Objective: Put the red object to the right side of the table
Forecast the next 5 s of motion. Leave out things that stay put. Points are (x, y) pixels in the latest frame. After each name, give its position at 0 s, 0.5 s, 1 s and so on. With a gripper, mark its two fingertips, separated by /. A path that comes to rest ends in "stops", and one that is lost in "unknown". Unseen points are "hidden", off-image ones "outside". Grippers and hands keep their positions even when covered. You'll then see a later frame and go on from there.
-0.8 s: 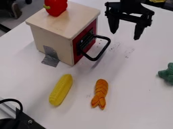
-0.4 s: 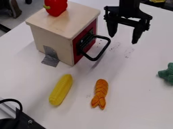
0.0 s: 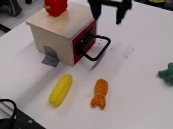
red bell pepper: (56, 6) (56, 6) (56, 6) (55, 5) (65, 3) (83, 2) (121, 12) (141, 26) (147, 35) (147, 32) (147, 27)
black robot gripper: (96, 20)/(118, 24) outside outside (44, 7)/(62, 10) outside outside (125, 19)/(145, 22) (131, 27)/(150, 31) (137, 36)/(155, 40) (137, 33)/(156, 37) (136, 27)/(156, 32)

